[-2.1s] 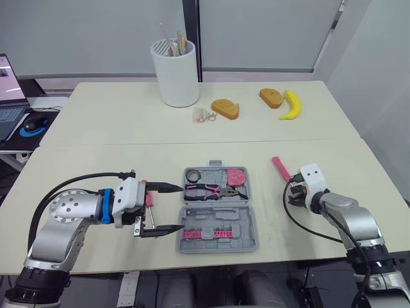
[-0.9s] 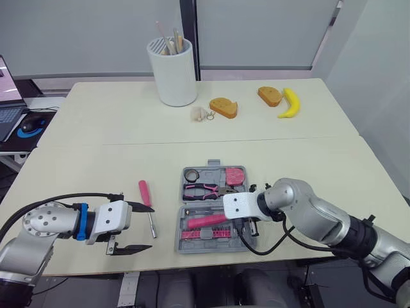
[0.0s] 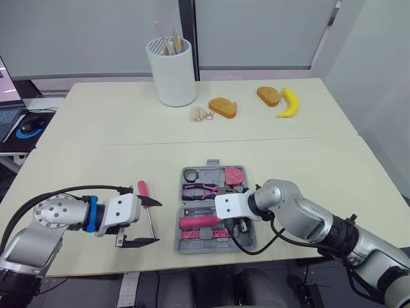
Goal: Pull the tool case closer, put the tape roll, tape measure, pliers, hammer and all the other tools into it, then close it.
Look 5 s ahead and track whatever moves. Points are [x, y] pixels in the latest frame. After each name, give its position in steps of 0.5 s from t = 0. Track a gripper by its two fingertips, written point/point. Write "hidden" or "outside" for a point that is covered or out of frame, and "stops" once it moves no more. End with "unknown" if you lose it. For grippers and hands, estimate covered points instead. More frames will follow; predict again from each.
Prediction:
pink-handled screwdriver: [147, 207] [147, 207] [147, 207] [147, 207] [148, 207] [149, 207] [149, 207] [149, 207] [150, 207] [146, 208] [154, 217]
left gripper: [163, 205]/[160, 239] [165, 205]/[162, 239] [165, 206]/[162, 241] [163, 207]/[162, 241] [104, 205]/[120, 225] [66, 221]/[91, 232] [75, 221]/[103, 225] [113, 202]/[139, 200] [137, 198]/[156, 195] [142, 200]/[151, 198] [152, 208]/[163, 209]
right gripper: [225, 218]/[225, 223] [217, 192]/[214, 212] [218, 221]/[218, 225] [218, 221]/[218, 225] [265, 193]/[265, 196] [299, 193]/[295, 210] [298, 195]/[293, 226] [270, 187]/[269, 222] [249, 182]/[251, 218] [244, 180]/[247, 216] [243, 183]/[245, 219]

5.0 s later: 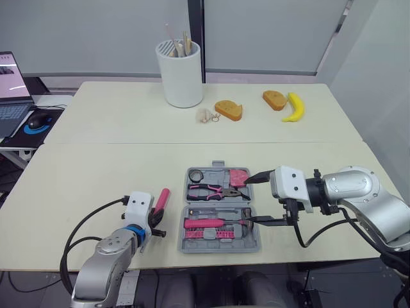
pink-handled screwdriver: [154, 217] [153, 216] [156, 215] [157, 215] [158, 216] [158, 216] [160, 222] [160, 224] [155, 225] [153, 214] [155, 210]
left gripper: [152, 208]/[163, 209] [152, 207]/[163, 208] [143, 187]/[161, 199] [140, 180]/[161, 196] [146, 190]/[162, 199] [152, 200]/[164, 202] [153, 207]/[169, 208] [151, 211]/[171, 213] [150, 221]/[160, 221] [147, 212]/[158, 209] [151, 212]/[159, 205]
right gripper: [243, 183]/[245, 219] [244, 184]/[246, 220] [244, 185]/[245, 221] [243, 186]/[243, 224] [239, 189]/[238, 228] [236, 193]/[233, 232] [236, 191]/[233, 230] [236, 190]/[234, 230] [237, 191]/[234, 230] [237, 193]/[234, 230] [236, 196]/[233, 231]

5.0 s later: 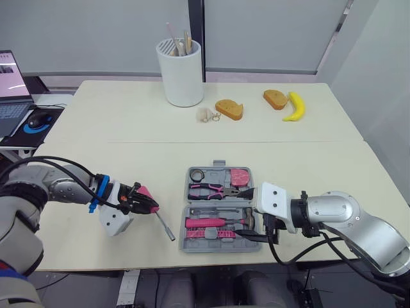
pink-handled screwdriver: [155, 210] [145, 202] [136, 197] [137, 199] [138, 202] [138, 202] [138, 201] [138, 201] [136, 201] [168, 213] [213, 247]
left gripper: [151, 212]/[159, 205] [142, 201]/[149, 201] [133, 195]/[141, 198] [131, 198]/[142, 200] [123, 197]/[143, 202] [119, 196]/[144, 201] [122, 197]/[146, 199] [128, 197]/[145, 199] [130, 199]/[142, 201] [165, 210]/[167, 220] [207, 242]/[209, 254]
right gripper: [236, 196]/[233, 231] [229, 195]/[226, 231] [222, 189]/[220, 225] [219, 186]/[217, 222] [218, 187]/[217, 223] [215, 186]/[212, 223] [210, 186]/[206, 222] [209, 184]/[205, 220] [212, 184]/[207, 220] [234, 193]/[232, 230] [259, 214]/[259, 252]

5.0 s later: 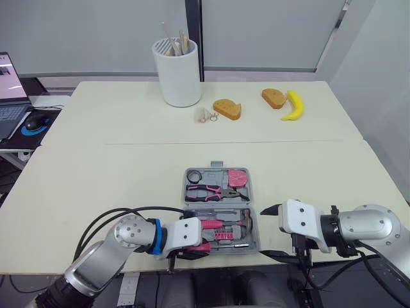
pink-handled screwdriver: [213, 247] [227, 246] [218, 237] [215, 238] [215, 241] stops
left gripper: [207, 242]/[209, 254] [222, 242]/[225, 253] [212, 233]/[215, 244] [211, 233]/[213, 244] [211, 232]/[213, 247] [210, 213]/[210, 240] [208, 230]/[209, 241] [207, 230]/[208, 234] [191, 213]/[192, 216] [181, 201]/[183, 203] [188, 201]/[190, 203]
right gripper: [259, 214]/[259, 252] [262, 221]/[261, 260] [261, 217]/[260, 256] [261, 216]/[260, 255] [260, 216]/[259, 255] [260, 214]/[259, 253] [260, 212]/[258, 250] [257, 207]/[255, 245] [258, 203]/[256, 221] [255, 197]/[254, 200] [250, 201]/[249, 203]

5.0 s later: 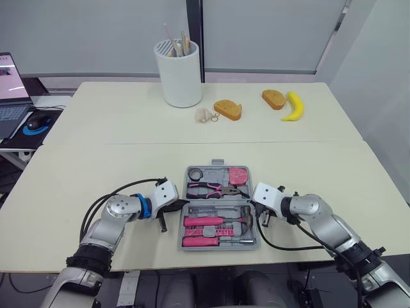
pink-handled hammer: [218, 220] [219, 225] [218, 229] stops
pink-handled screwdriver: [217, 242] [217, 248] [217, 252] [217, 255] stops
grey tool case: [218, 209] [219, 214] [219, 217] [218, 220] stops
pink and black pliers: [212, 191] [213, 195] [212, 198] stops
pink tape measure: [238, 176] [238, 180] [237, 182] stops
black tape roll: [195, 175] [195, 178] [194, 181] [193, 184] stops
left gripper: [188, 201]/[190, 203] [189, 206]/[190, 208] [188, 210]/[189, 211] [187, 212]/[188, 214] [187, 212]/[188, 214] [174, 207]/[175, 209] [187, 219]/[188, 221] [207, 235]/[208, 238] [216, 242]/[217, 246] stops
right gripper: [250, 201]/[249, 203] [249, 204]/[248, 206] [248, 207]/[248, 209] [248, 209]/[247, 211] [248, 209]/[247, 211] [266, 209]/[266, 211] [270, 207]/[269, 209] [268, 205]/[267, 207] [255, 188]/[254, 190] [240, 180]/[242, 183] [232, 180]/[239, 184]

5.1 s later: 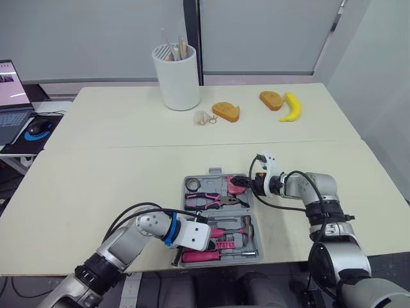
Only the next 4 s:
grey tool case: [218, 221] [214, 219] [213, 219] [213, 225] [214, 230] [215, 235] [216, 239] stops
black tape roll: [193, 185] [185, 182] [182, 184] [182, 194] hidden hidden hidden hidden hidden
left gripper: [214, 244]/[215, 247] [209, 246]/[211, 250] [209, 246]/[210, 250] [210, 246]/[211, 249] [193, 243]/[194, 246] [176, 241]/[177, 244] [161, 238]/[162, 240] [153, 229]/[154, 232] [145, 221]/[147, 223]
right gripper: [231, 180]/[238, 184] [227, 178]/[236, 182] [224, 192]/[234, 175] [222, 203]/[230, 179] [238, 206]/[244, 201] [254, 208]/[258, 222] [268, 211]/[269, 238] [271, 214]/[272, 231] [274, 217]/[274, 224]

